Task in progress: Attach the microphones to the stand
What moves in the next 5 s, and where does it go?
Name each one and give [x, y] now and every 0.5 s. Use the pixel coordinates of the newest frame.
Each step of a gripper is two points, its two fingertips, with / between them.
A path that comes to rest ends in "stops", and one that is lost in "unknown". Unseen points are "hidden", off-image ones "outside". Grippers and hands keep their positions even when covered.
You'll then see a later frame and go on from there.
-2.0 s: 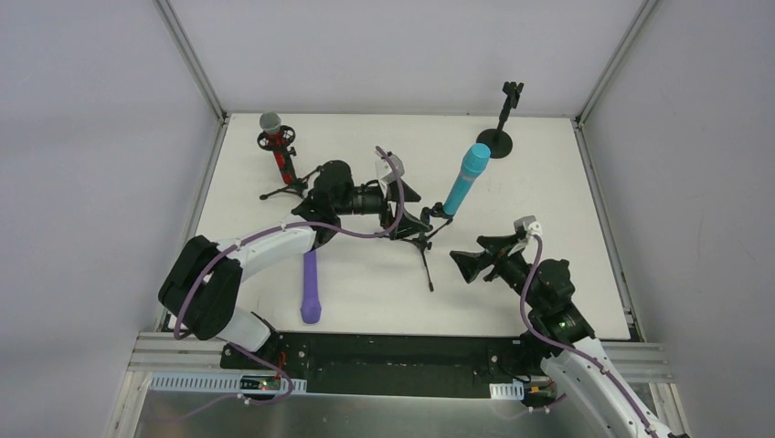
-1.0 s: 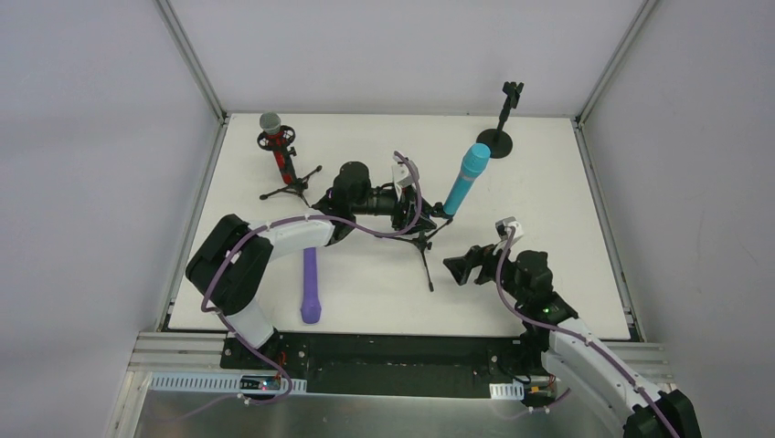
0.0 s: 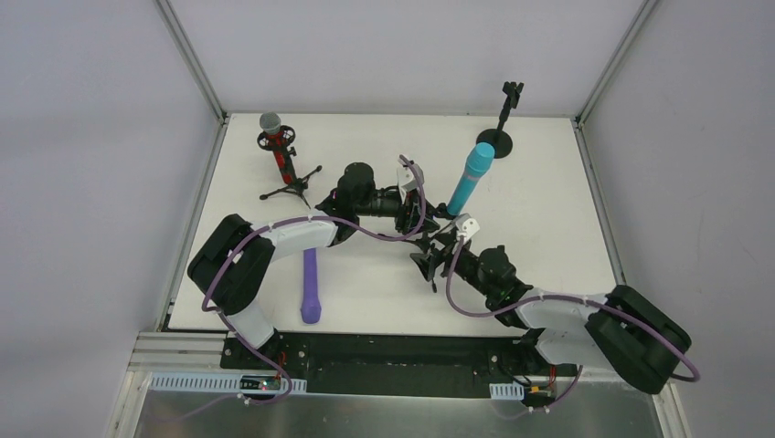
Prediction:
teal microphone: [471, 178] [471, 177] [471, 175] [470, 175] [465, 175] [458, 173] [448, 166] [437, 161] [430, 165] [436, 167] [442, 169]
black tripod stand: [427, 238] [427, 238] [426, 240] [423, 240] [416, 239] [409, 237] [403, 236] [400, 239] [401, 245] [409, 248] [408, 249]
robot's left gripper: [439, 213]/[441, 225] [439, 214]/[441, 226] [439, 214]/[441, 226] [437, 213]/[439, 224] [430, 212]/[433, 223] [424, 211]/[427, 222] [414, 204]/[417, 215] [408, 201]/[412, 211] [407, 210]/[411, 219] [413, 210]/[415, 221] [414, 211]/[416, 221]
robot's right gripper: [411, 252]/[433, 235] [409, 232]/[432, 220] [415, 224]/[421, 221] [412, 223]/[418, 220] [404, 221]/[410, 219] [398, 221]/[404, 218] [387, 216]/[393, 212] [386, 217]/[392, 214] [387, 226]/[393, 223] [398, 240]/[402, 237] [397, 241]/[401, 239]

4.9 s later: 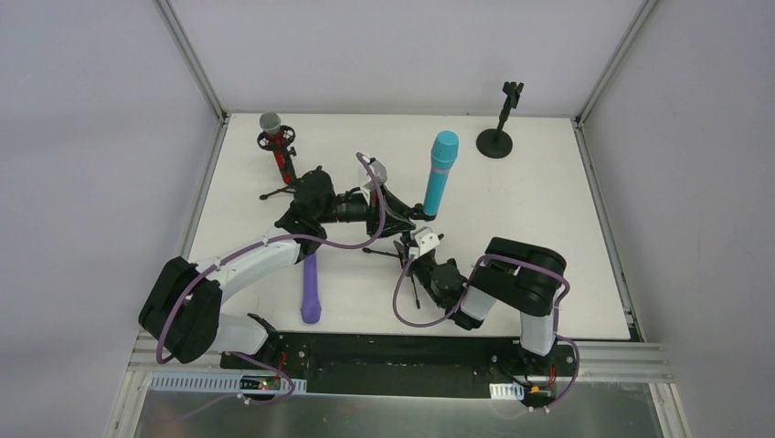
teal microphone: [441, 171] [450, 160] [455, 154] [458, 158] [462, 162] [462, 160] [445, 140] [432, 124] [406, 106] [380, 87] [378, 87]
black tripod stand: [408, 249] [407, 243] [406, 238] [406, 239] [406, 240] [406, 239] [401, 228] [393, 216] [375, 200] [357, 184] [356, 183]
robot's left gripper: [414, 211]/[416, 222] [418, 199]/[420, 209] [420, 192]/[422, 203] [424, 199]/[425, 211] [423, 199]/[424, 213] [420, 191]/[423, 204] [409, 176]/[414, 188] [399, 165]/[405, 176] [377, 143]/[385, 152] [356, 132]/[364, 141] [355, 132]/[363, 140]
robot's right gripper: [397, 241]/[401, 239] [396, 241]/[400, 239] [395, 239]/[399, 237] [397, 246]/[414, 238] [394, 261]/[423, 244] [400, 258]/[431, 241] [410, 262]/[441, 246] [415, 262]/[447, 247] [420, 268]/[452, 252] stops

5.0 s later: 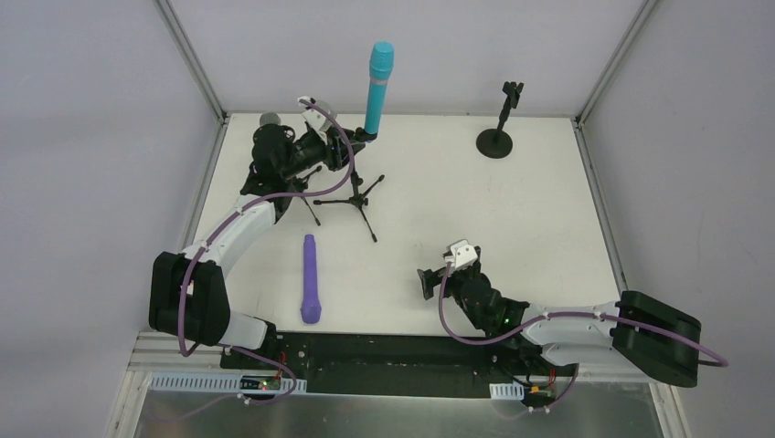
black round-base stand: [499, 125] [499, 125] [499, 125] [499, 125] [499, 125] [499, 125] [499, 125] [498, 125] [480, 153] [460, 183] [435, 214]
robot's left gripper: [355, 132]/[363, 140] [344, 121]/[365, 143] [333, 120]/[360, 146] [381, 156]/[400, 194] [419, 209]/[435, 238] [420, 214]/[439, 239] [423, 216]/[441, 242] [423, 213]/[441, 240] [421, 210]/[439, 238] [414, 197]/[434, 227] [405, 189]/[428, 218]
robot's right gripper: [418, 269]/[450, 254] [417, 269]/[449, 254] [406, 268]/[436, 250] [413, 238]/[445, 229] [461, 179]/[495, 187] [491, 117]/[525, 127] [503, 108]/[531, 115] [510, 105]/[512, 106] [490, 120]/[494, 120] [473, 162]/[477, 161] [442, 201]/[446, 200]

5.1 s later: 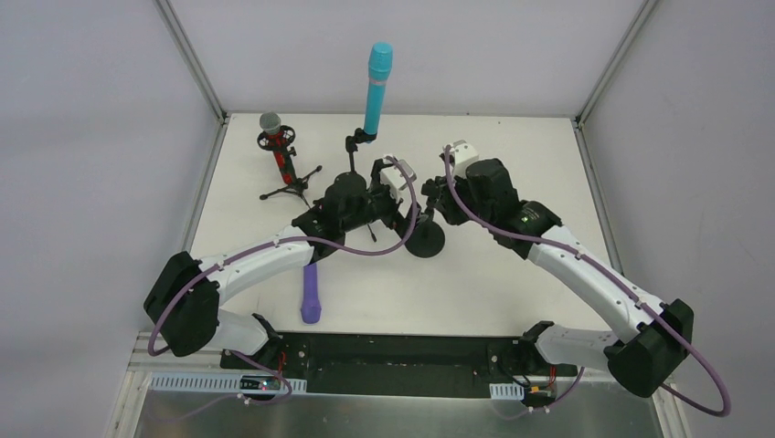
robot's left gripper: [404, 185]/[427, 214] [398, 184]/[423, 212] [391, 176]/[417, 204] [390, 175]/[417, 203] [388, 175]/[415, 203] [386, 176]/[414, 202] [360, 192]/[394, 205] [297, 255]/[334, 251] [291, 285]/[326, 282] [310, 294]/[319, 293] [309, 282]/[320, 281]
robot's right gripper: [438, 205]/[442, 203] [430, 223]/[456, 210] [445, 213]/[471, 204] [454, 207]/[481, 202] [455, 201]/[483, 198] [458, 230]/[485, 230] [458, 264]/[482, 266] [451, 274]/[474, 277] stops

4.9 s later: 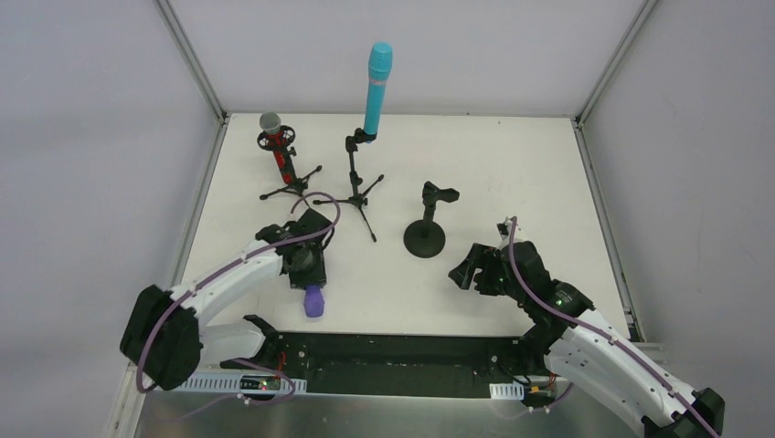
purple microphone: [311, 273] [309, 233] [347, 226] [353, 264] [364, 260] [381, 286] stops
robot's left gripper: [309, 286]/[320, 285] [314, 246]/[324, 246] [344, 234]/[350, 244] [359, 242]/[358, 253] [370, 238]/[364, 243] [388, 264]/[383, 265] [388, 269]/[382, 270] stops
robot's right gripper: [451, 273]/[474, 277] [450, 274]/[474, 277] [449, 276]/[473, 279] [447, 277]/[471, 280] [436, 275]/[457, 276] [421, 273]/[435, 265] [409, 277]/[418, 269] [397, 282]/[404, 273] [383, 296]/[390, 287] [369, 298]/[373, 291] [368, 296]/[369, 295]

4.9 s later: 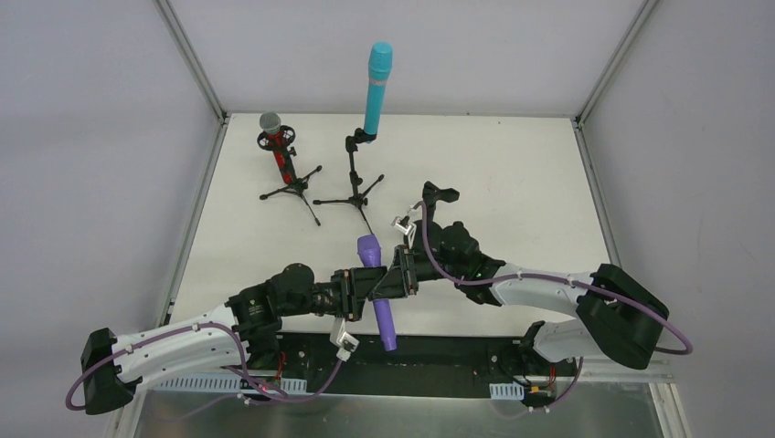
purple microphone: [378, 290] [384, 287] [412, 266] [437, 252] [450, 248] [464, 230] [482, 192] [489, 168] [484, 163] stops
robot's left gripper: [385, 270]/[381, 271] [391, 265]/[375, 270] [397, 256]/[382, 267] [403, 260]/[390, 292] [408, 215]/[424, 253] [404, 181]/[424, 211] [425, 147]/[439, 185] [433, 164]/[440, 197] [420, 170]/[428, 203] [427, 169]/[432, 202] [432, 174]/[434, 208]
robot's right gripper: [368, 297]/[369, 294] [368, 300]/[370, 297] [393, 274]/[399, 271] [424, 256]/[432, 253] [437, 249]/[446, 246] [445, 245]/[454, 238] [460, 202]/[470, 197] [480, 167]/[490, 164] [470, 164]/[480, 159] stops

